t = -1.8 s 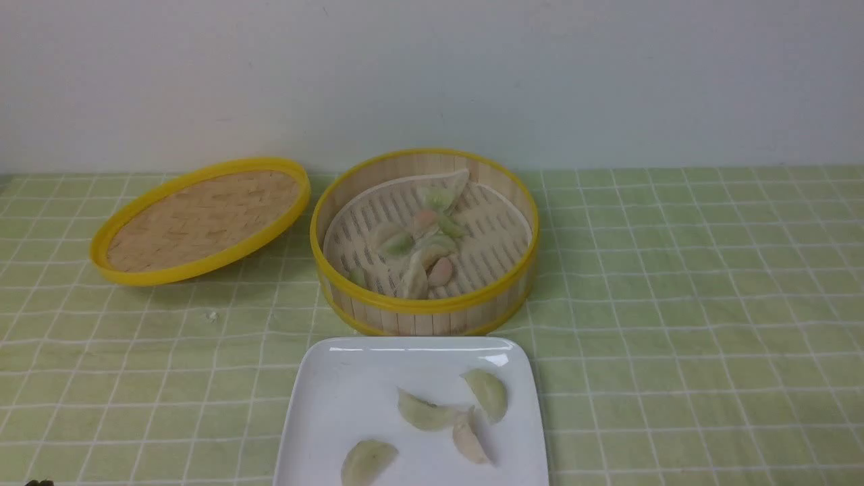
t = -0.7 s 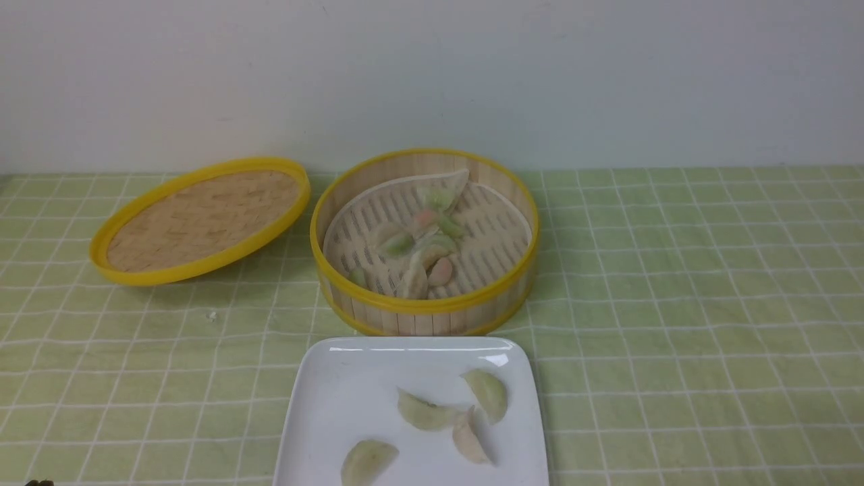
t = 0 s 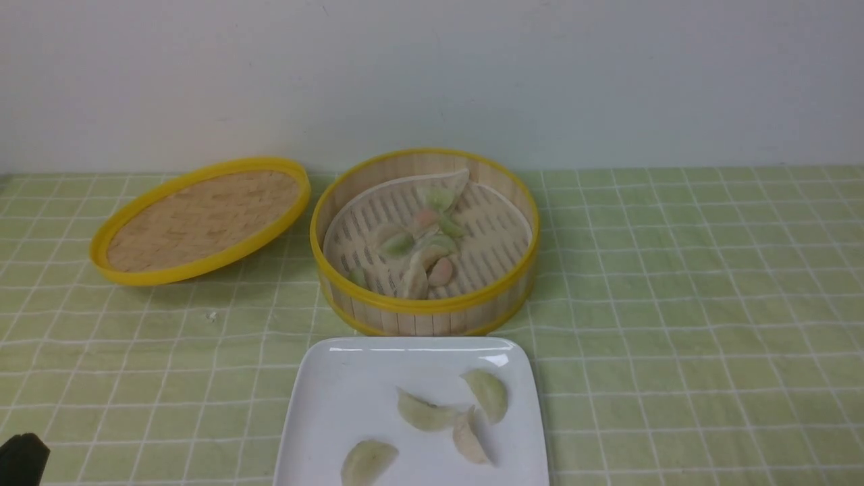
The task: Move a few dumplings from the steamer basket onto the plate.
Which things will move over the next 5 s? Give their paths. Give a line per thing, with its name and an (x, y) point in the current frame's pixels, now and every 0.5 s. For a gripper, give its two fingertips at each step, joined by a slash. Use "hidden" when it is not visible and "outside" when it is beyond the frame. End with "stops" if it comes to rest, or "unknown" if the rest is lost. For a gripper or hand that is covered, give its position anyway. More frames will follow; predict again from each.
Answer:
pale white dumpling: (414, 279) (414, 279) (414, 279) (414, 279) (414, 279) (414, 279) (405, 265) (355, 211) (337, 373) (352, 396) (355, 401)
robot's left gripper: (39, 452)/(39, 452) outside (97, 289)/(97, 289) (297, 311)/(297, 311) (396, 244)/(403, 246) (398, 263)/(432, 276) (413, 254)/(419, 257) (372, 187)/(377, 189) (348, 340)/(353, 342) (350, 368)/(385, 382) (323, 313)/(323, 314)
robot's right gripper: outside outside outside (853, 477)/(853, 477) (846, 435)/(846, 435) (845, 429)/(845, 429) (845, 429)/(845, 429) (845, 433)/(845, 433) (845, 433)/(845, 433) (803, 347)/(803, 346) (601, 218)/(601, 217)

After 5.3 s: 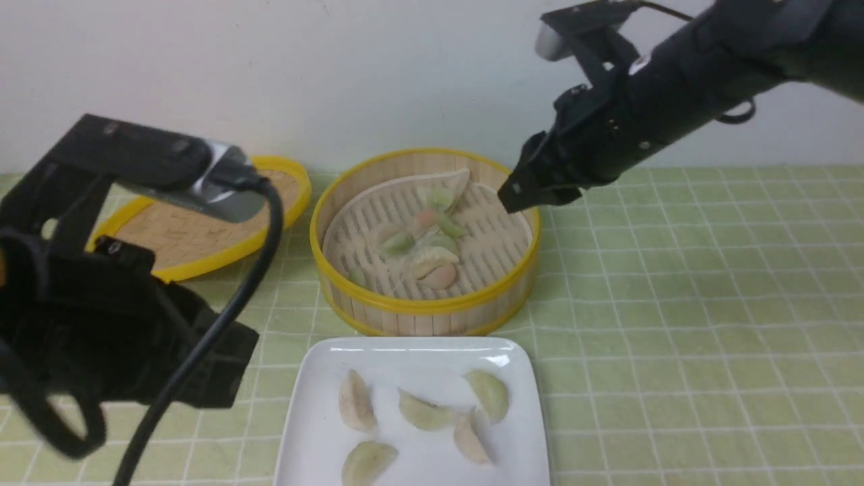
pink dumpling: (439, 275) hidden hidden hidden hidden hidden hidden (427, 485) stops
cream pleated dumpling: (432, 261) hidden hidden (437, 256) (444, 248) (444, 248) (444, 248) (444, 248) hidden (463, 248) (487, 318)
robot's left gripper: (249, 347)/(249, 347) (129, 451)/(129, 451) outside outside outside outside outside outside outside outside outside
robot's right gripper: (508, 198)/(521, 190) (423, 268)/(456, 245) (434, 282)/(457, 267) (449, 255)/(469, 241) (438, 216)/(463, 202) outside/(453, 477) (428, 449)/(468, 395) (435, 214)/(480, 183) (431, 262)/(469, 237) (430, 230)/(448, 220) (465, 298)/(487, 285)

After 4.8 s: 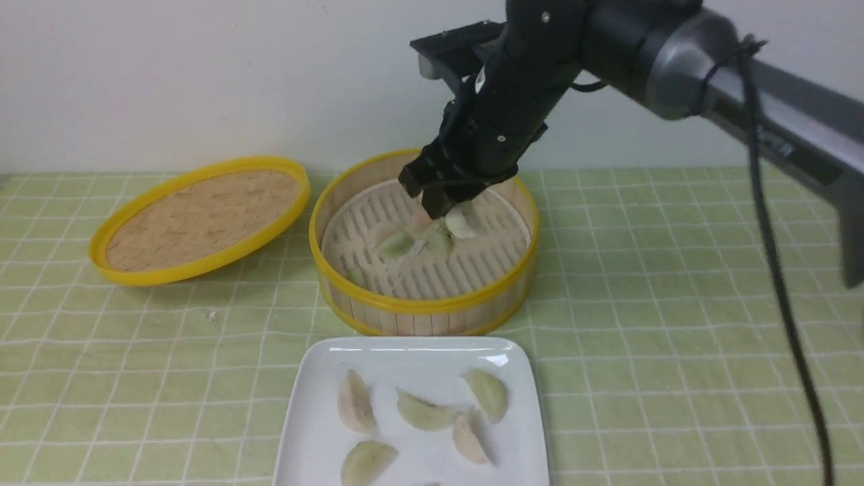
cream pleated dumpling: (463, 219) (524, 466) (497, 475) (486, 479) stops
robot's right gripper: (430, 206)/(451, 196) (485, 451)/(507, 438) (424, 469)/(467, 438) (496, 253)/(503, 247) outside outside outside outside outside outside outside

